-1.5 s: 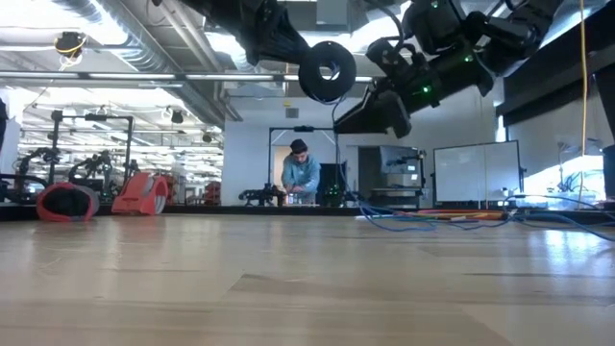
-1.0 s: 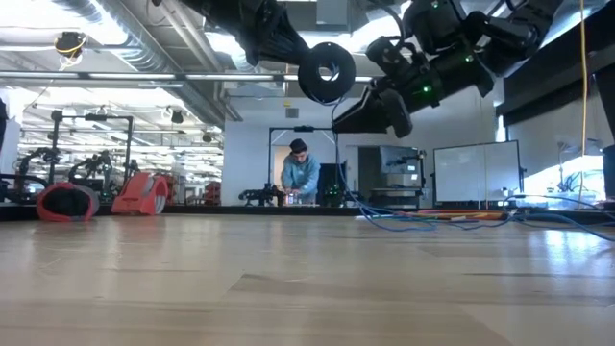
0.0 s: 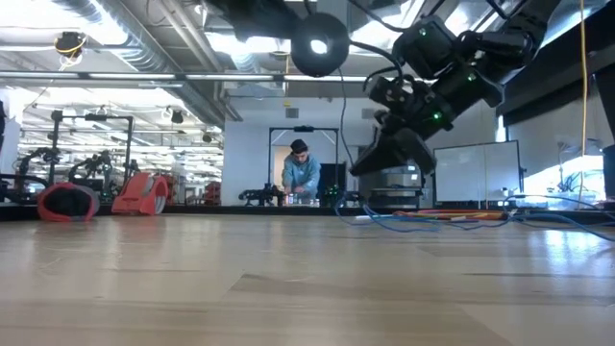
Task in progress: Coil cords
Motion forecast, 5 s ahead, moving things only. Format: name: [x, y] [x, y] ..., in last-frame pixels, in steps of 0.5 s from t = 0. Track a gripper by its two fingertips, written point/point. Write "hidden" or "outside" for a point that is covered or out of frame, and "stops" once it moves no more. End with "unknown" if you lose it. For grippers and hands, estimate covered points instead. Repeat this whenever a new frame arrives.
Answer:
black spool: [319, 45] [316, 46] [314, 47] [313, 49] [323, 54] [333, 59] [350, 37] stops
robot's left gripper: [309, 34]/[309, 34] [308, 30]/[308, 30] [310, 27]/[310, 27] [307, 33]/[307, 33] [321, 45]/[321, 45] [328, 41]/[328, 41] [338, 12]/[338, 12] [345, 27]/[345, 27] stops
robot's right gripper: [353, 170]/[353, 170] [363, 182]/[363, 182] [372, 192]/[371, 191] [373, 166]/[372, 164] [379, 71]/[374, 76] [382, 91]/[377, 94] [383, 107]/[384, 107] [373, 123]/[377, 120] [374, 133]/[377, 131] [365, 150]/[365, 149] [361, 121]/[361, 121]

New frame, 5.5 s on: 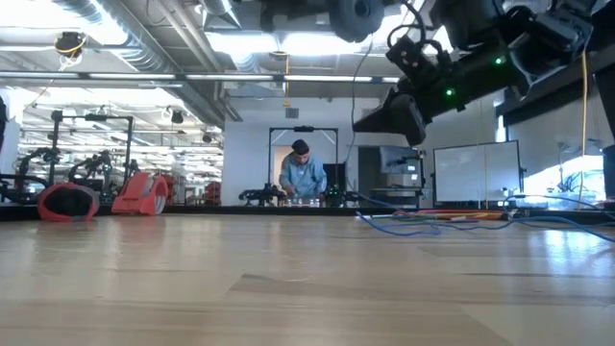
black spool: [357, 12] [360, 15] [359, 24] [356, 29] [356, 28] [356, 26] [356, 30] [356, 36] [355, 42] [355, 29] [355, 32]
robot's left gripper: [345, 3]/[345, 3] [348, 8]/[348, 8] [348, 14]/[348, 14] [345, 17]/[345, 17] [345, 17]/[345, 17] [345, 17]/[345, 17] [345, 22]/[345, 22] [344, 27]/[344, 26] [343, 34]/[343, 34] [348, 8]/[348, 8] [345, 22]/[345, 22]
robot's right gripper: [356, 127]/[356, 127] [344, 109]/[344, 109] [361, 130]/[363, 127] [384, 83]/[387, 81] [359, 94]/[365, 94] [357, 105]/[357, 105] [353, 91]/[353, 91] [339, 69]/[339, 69] [335, 48]/[335, 48] [342, 67]/[342, 67] [329, 23]/[329, 23]

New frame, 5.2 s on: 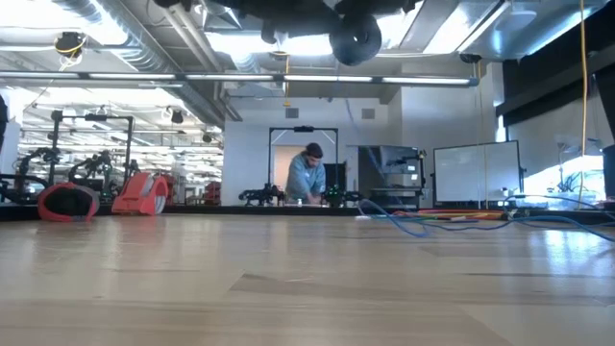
black spool: [355, 38] [355, 38] [355, 42] [356, 40] [357, 35] [357, 35] [357, 35] [357, 35] [357, 37] [350, 29] [352, 19]
blue cord: [427, 222] [423, 219] [420, 216] [419, 216] [419, 216] [421, 215] [422, 214] [436, 209] [500, 185] [509, 201] [506, 198]
robot's left gripper: [345, 26]/[345, 26] [345, 29]/[345, 29] [345, 29]/[345, 29] [345, 28]/[345, 28] [346, 23]/[346, 23] [346, 24]/[346, 24] [346, 23]/[346, 23] [346, 23]/[346, 23] [345, 25]/[346, 25] [339, 16]/[340, 16] [327, 0]/[327, 0]
robot's right gripper: [339, 12]/[339, 12] [371, 5]/[371, 5] outside [393, 44]/[392, 46] [358, 106]/[363, 104] [339, 101]/[344, 101] [340, 102]/[341, 102] [332, 78]/[332, 79] outside [433, 13]/[433, 13] [458, 103]/[458, 103]

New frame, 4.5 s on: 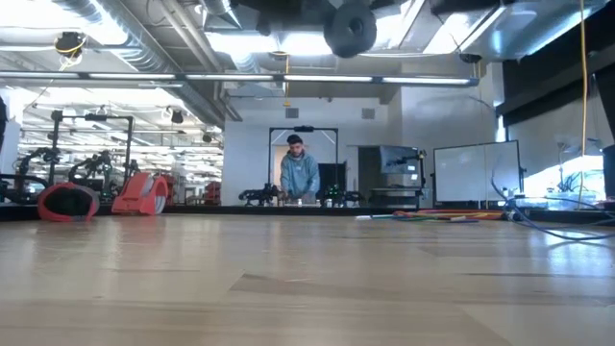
black spool: [350, 29] [352, 19] [355, 9] [356, 4] [355, 7] [354, 9] [354, 11] [354, 12] [354, 12] [354, 9] [356, 7]
blue cord: [509, 201] [506, 198] [502, 194] [498, 192] [493, 193] [489, 194] [485, 194] [485, 194] [485, 194] [484, 189] [477, 175]
robot's left gripper: [339, 16]/[340, 16] [327, 0]/[327, 0] outside outside outside outside outside outside outside outside outside
robot's right gripper: [433, 13]/[433, 13] [458, 103]/[458, 103] [442, 125]/[443, 125] [427, 146]/[428, 145] [451, 104]/[445, 102] [434, 64]/[432, 67] [413, 109]/[415, 105] [414, 87]/[415, 86] [426, 103]/[426, 100] [411, 110]/[411, 110] [368, 89]/[368, 89]

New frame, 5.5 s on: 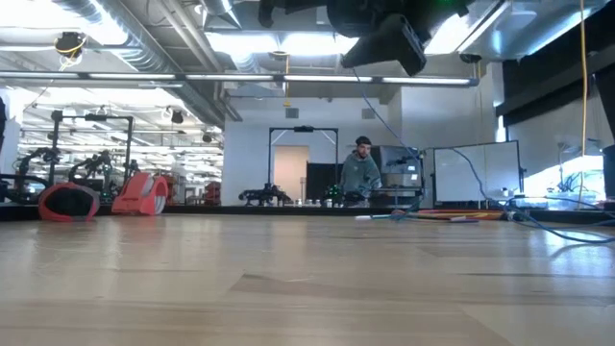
black spool: [356, 9] [354, 20] [356, 13] [358, 5] [358, 2] [352, 7] [352, 11] [352, 18] [349, 23] [339, 24] [342, 26]
blue cord: [465, 160] [423, 192] [427, 188] [430, 184] [432, 181] [431, 178] [437, 181] [448, 187] [454, 192] [442, 193] [442, 195]
robot's left gripper: outside [342, 8]/[342, 8] outside outside outside outside [340, 0]/[340, 0] [339, 2]/[339, 1] outside stops
robot's right gripper: [345, 64]/[345, 64] [346, 43]/[346, 43] [366, 68]/[366, 68] [358, 57]/[358, 56] [345, 41]/[345, 41] [349, 30]/[349, 30] [347, 4]/[347, 3] outside [400, 60]/[400, 60] [369, 67]/[369, 67] [412, 26]/[406, 29]

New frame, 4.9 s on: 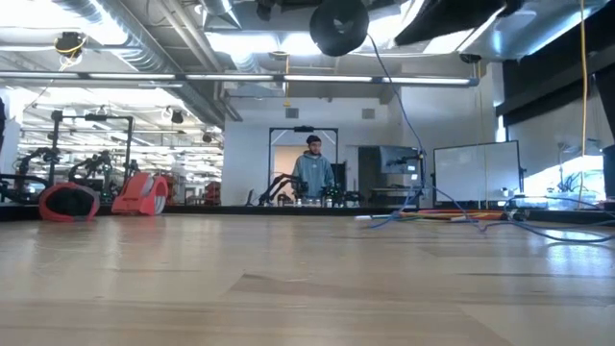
black spool: [339, 26] [351, 25] [354, 26] [359, 25] [371, 22] [382, 19] [386, 19] [388, 19] [403, 37] [400, 55] [385, 98]
blue cord: [442, 193] [440, 203] [439, 205] [442, 201] [450, 191] [457, 181] [455, 180] [450, 182] [458, 206] [407, 216] [396, 216]
robot's left gripper: outside outside outside outside [358, 59]/[364, 55] [399, 129]/[406, 128] [418, 113]/[426, 110] [427, 116]/[433, 114] [361, 121]/[361, 121] [319, 100]/[319, 100] [342, 67]/[342, 67]
robot's right gripper: [400, 41]/[396, 43] outside/[386, 3] [371, 14]/[368, 17] [374, 17]/[374, 17] outside [413, 1]/[413, 1] [408, 7]/[408, 7] [404, 10]/[405, 10] [415, 21]/[415, 21] [415, 56]/[415, 56] [397, 86]/[397, 86]

